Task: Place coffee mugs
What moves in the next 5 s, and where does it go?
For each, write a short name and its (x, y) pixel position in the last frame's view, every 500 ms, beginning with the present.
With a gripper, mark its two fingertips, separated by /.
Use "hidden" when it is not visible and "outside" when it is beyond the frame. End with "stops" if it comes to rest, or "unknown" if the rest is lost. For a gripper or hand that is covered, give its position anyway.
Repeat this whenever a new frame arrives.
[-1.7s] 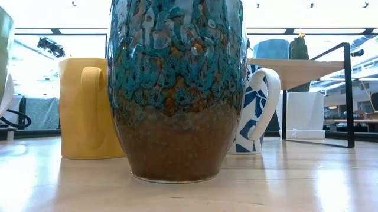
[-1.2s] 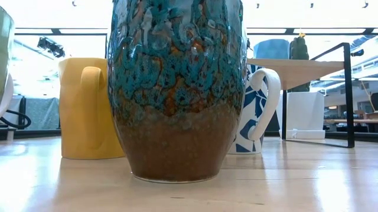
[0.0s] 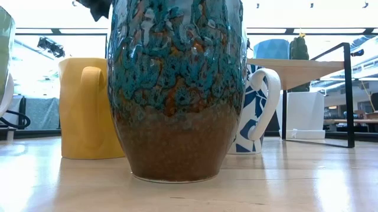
left gripper: (127, 32)/(145, 29) (128, 40)/(145, 37) (129, 47)/(145, 44) (133, 44)/(145, 42) (151, 38)/(159, 37) (168, 32)/(177, 31) (186, 28)/(195, 26) (207, 29)/(216, 28) (219, 35)/(227, 34) (221, 39)/(230, 38) (222, 40)/(231, 39)

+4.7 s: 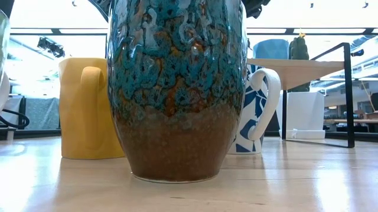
left gripper: (221, 40)/(230, 39) (222, 40)/(231, 39) (223, 41)/(232, 40) (223, 41)/(232, 40) (221, 41)/(235, 40) (220, 41)/(236, 40) (220, 41)/(236, 40) (220, 41)/(236, 39) (219, 37)/(236, 36) (210, 26)/(227, 25) (201, 18)/(219, 16)

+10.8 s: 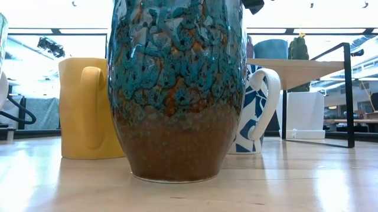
smooth teal mug: hidden hidden hidden hidden hidden (26, 27) (58, 24) (84, 13) (110, 2) hidden hidden

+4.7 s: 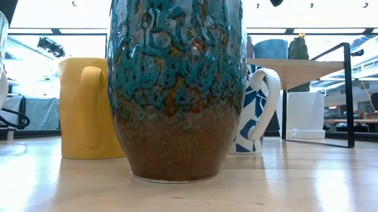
left gripper: outside outside outside outside outside outside outside outside (180, 26)/(189, 25) (192, 35)/(201, 34) (197, 38)/(208, 37)

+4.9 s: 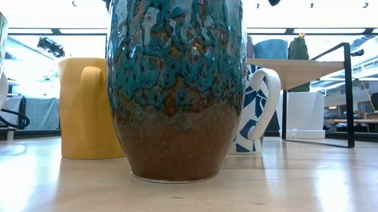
left gripper: (198, 38)/(207, 37) (196, 37)/(213, 35) (186, 21)/(204, 19) outside outside outside outside outside outside outside outside

